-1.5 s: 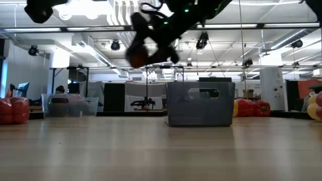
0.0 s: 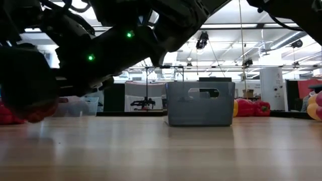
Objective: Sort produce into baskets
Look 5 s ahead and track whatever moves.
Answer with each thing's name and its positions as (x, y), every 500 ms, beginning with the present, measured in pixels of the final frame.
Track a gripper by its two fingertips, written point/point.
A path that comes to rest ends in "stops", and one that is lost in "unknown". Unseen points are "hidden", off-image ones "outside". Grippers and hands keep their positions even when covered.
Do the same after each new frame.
dark red apple: (31, 100) (26, 103) (21, 107) (21, 108) (21, 108) (21, 108) (24, 97) (67, 82) (69, 86) (74, 90) (77, 93)
robot's left gripper: (37, 70)/(18, 44) (40, 85)/(14, 62) (45, 84)/(26, 66) (45, 57)/(0, 45) (39, 86)/outside (44, 103)/outside (38, 109)/outside (79, 80)/(79, 79) (66, 84)/(71, 85) (66, 94)/(71, 96) (71, 87)/(78, 89)
robot's right gripper: (27, 91)/(58, 87) (41, 114)/(70, 101) (40, 116)/(70, 103) (61, 91)/(85, 83) (136, 34)/(152, 33) (139, 24)/(159, 27) (149, 10)/(167, 15) outside (172, 19)/(179, 12) (171, 34)/(174, 31) (169, 34)/(172, 32)

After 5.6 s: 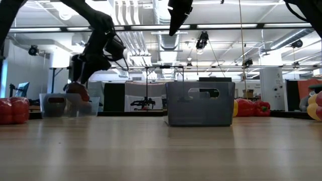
dark red apple: (77, 94) (75, 93) (68, 90) (71, 93) (73, 95) stops
robot's left gripper: (73, 82)/(81, 84) (77, 87)/(85, 92) (69, 85)/(76, 91) (66, 81)/(76, 86) (68, 84)/(79, 89) (65, 49)/(72, 38) outside outside outside outside (29, 62)/(14, 70)
robot's right gripper: (171, 35)/(173, 32) (172, 35)/(175, 33) (173, 38)/(175, 37) (172, 38)/(175, 38) (171, 37)/(175, 37) (164, 26)/(169, 29) (146, 5)/(155, 18) (156, 19)/(169, 31) (162, 37)/(178, 46) (143, 5)/(161, 24) outside

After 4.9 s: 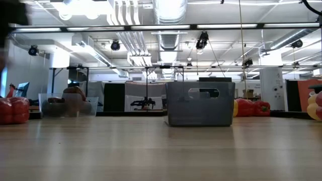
red apple: (0, 59) (64, 61) (64, 78) (64, 89) (63, 93) stops
red bell pepper: (12, 111) (12, 111) (12, 111) (12, 111) (12, 111) (12, 111) (11, 111) (8, 111) (18, 109) (122, 52) (171, 72)
robot's left gripper: outside (54, 62)/(64, 70) (55, 78)/(68, 84) (58, 81)/(74, 90) (72, 69)/(83, 73) (48, 75)/(28, 80) (31, 94)/outside (15, 111)/outside (26, 113)/outside (127, 61)/(125, 48) (183, 62)/(193, 48)
robot's right gripper: outside outside outside/(165, 8) (159, 9)/(166, 14) (160, 11)/(167, 15) outside/(167, 8) outside/(181, 2) (169, 1)/(184, 12) (170, 2)/(184, 12) outside outside

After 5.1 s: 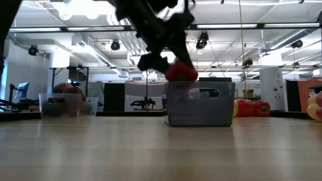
red bell pepper: (181, 76) (175, 98) (174, 105) stops
red bell pepper: (321, 106) (321, 106) (321, 106) (321, 106) hidden hidden hidden hidden (301, 97) (219, 84) (191, 84)
grey plastic basket: (200, 104) (193, 104) stops
robot's left gripper: (179, 77)/(190, 67) (168, 96)/(183, 92) (162, 75)/(181, 73) (162, 55)/(183, 54) (119, 46)/(132, 51) (75, 67)/(86, 67) (69, 87)/(77, 83) (67, 86)/(74, 83) (69, 84)/(75, 82) (90, 78)/(102, 69) (79, 81)/(86, 73)
robot's right gripper: outside outside outside/(313, 34) outside outside outside outside outside (279, 85)/(310, 89) (199, 73)/(216, 77) (181, 86)/(194, 82)

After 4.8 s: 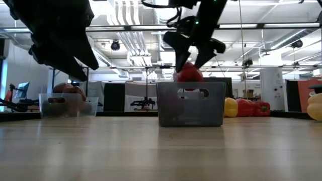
red bell pepper: (189, 77) (195, 95) (191, 98) stops
red bell pepper: (244, 108) (244, 108) (244, 108) (244, 108) (244, 108) (241, 108) (231, 89) (207, 62) (190, 79) (186, 100) (185, 101)
robot's left gripper: (85, 80)/(95, 69) (71, 85)/(76, 79) (76, 83)/(82, 76) (77, 82)/(83, 76) (82, 83)/(92, 78) (92, 85)/(105, 81) (93, 74)/(103, 72) (90, 76)/(96, 72) (83, 79)/(86, 71) (76, 81)/(79, 73) (78, 82)/(82, 75)
robot's right gripper: (178, 71)/(193, 70) (181, 91)/(194, 86) (167, 74)/(182, 69) (214, 71)/(230, 67) (235, 94)/(248, 90) (235, 109)/(248, 106) (227, 94)/(237, 92) (200, 44)/(209, 53) (176, 68)/(191, 77) (169, 65)/(186, 71) (228, 79)/(244, 75)

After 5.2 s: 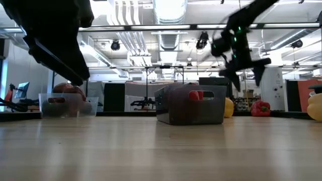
red bell pepper: (261, 109) (261, 109) (261, 109) (255, 108) (250, 107) (242, 102) (230, 89) (217, 77) (211, 77) (208, 86) (208, 86)
robot's left gripper: (80, 84)/(85, 78) (82, 87)/(94, 79) (80, 90)/(93, 82) (82, 89)/(94, 83) (84, 88)/(97, 81) (80, 91)/(93, 84) (81, 91)/(93, 83) (93, 83)/(102, 76) (89, 82)/(97, 72) (88, 81)/(96, 71) (89, 80)/(100, 67)
robot's right gripper: (240, 90)/(257, 85) (244, 99)/(261, 93) (245, 110)/(262, 104) (235, 96)/(252, 92) (237, 99)/(254, 94) (239, 111)/(255, 107) (237, 98)/(248, 95) (217, 69)/(230, 74) (203, 84)/(220, 90) (200, 63)/(220, 72) (209, 86)/(228, 87)

